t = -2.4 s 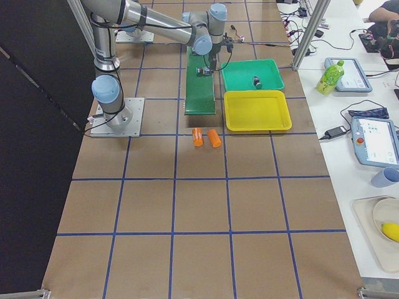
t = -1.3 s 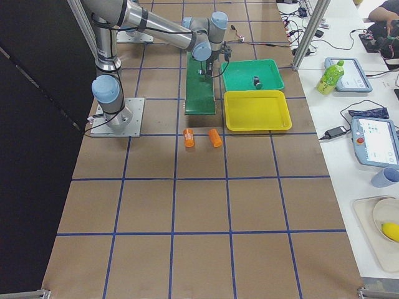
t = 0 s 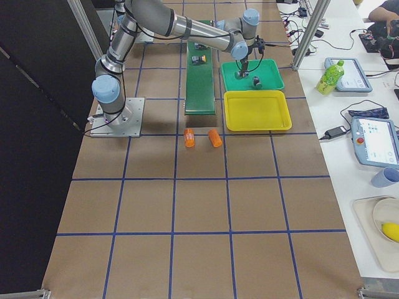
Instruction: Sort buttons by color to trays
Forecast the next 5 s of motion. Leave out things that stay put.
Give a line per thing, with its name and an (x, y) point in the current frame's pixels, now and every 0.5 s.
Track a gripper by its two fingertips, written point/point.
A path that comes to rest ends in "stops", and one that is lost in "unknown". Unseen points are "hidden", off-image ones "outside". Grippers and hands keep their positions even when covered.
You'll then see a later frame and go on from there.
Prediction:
yellow push button: (199, 60) (199, 62) (199, 64) (199, 66) (199, 68) (199, 70) (199, 72) (212, 68) (227, 74) (241, 94) (247, 104)
yellow push button: (201, 45) (201, 47) (201, 49) (201, 51) (201, 52) hidden hidden hidden (201, 60) hidden hidden
robot's right gripper: (242, 62)/(243, 73) (230, 48)/(230, 59) (215, 45)/(214, 56) (209, 51)/(209, 62) (205, 58)/(205, 69) (199, 63)/(198, 74) (198, 68)/(197, 77) (204, 69)/(204, 74) (232, 75)/(231, 80) (248, 97)/(247, 103) (246, 85)/(245, 97)

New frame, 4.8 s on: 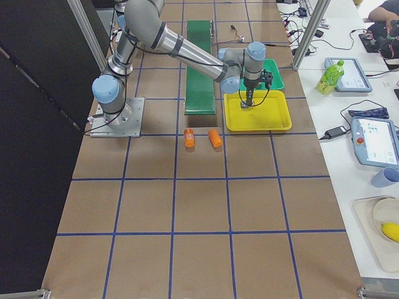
yellow push button: hidden (201, 67) (201, 68) (202, 70) (202, 72) (202, 74) (201, 76) (216, 74) (230, 78) (240, 89) (250, 100)
robot's right gripper: (249, 96)/(248, 105) (238, 67)/(237, 79) (216, 47)/(216, 58) (207, 54)/(208, 65) (203, 62)/(202, 73) (204, 67)/(203, 78) (204, 75)/(203, 81) (211, 74)/(210, 78) (239, 77)/(238, 82) (253, 89)/(253, 93) (254, 87)/(254, 97)

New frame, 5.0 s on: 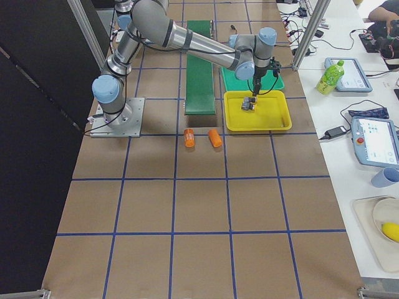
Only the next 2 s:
robot's right gripper: (254, 86)/(254, 97) (250, 71)/(250, 83) (240, 56)/(239, 69) (220, 41)/(218, 54) (210, 43)/(208, 55)

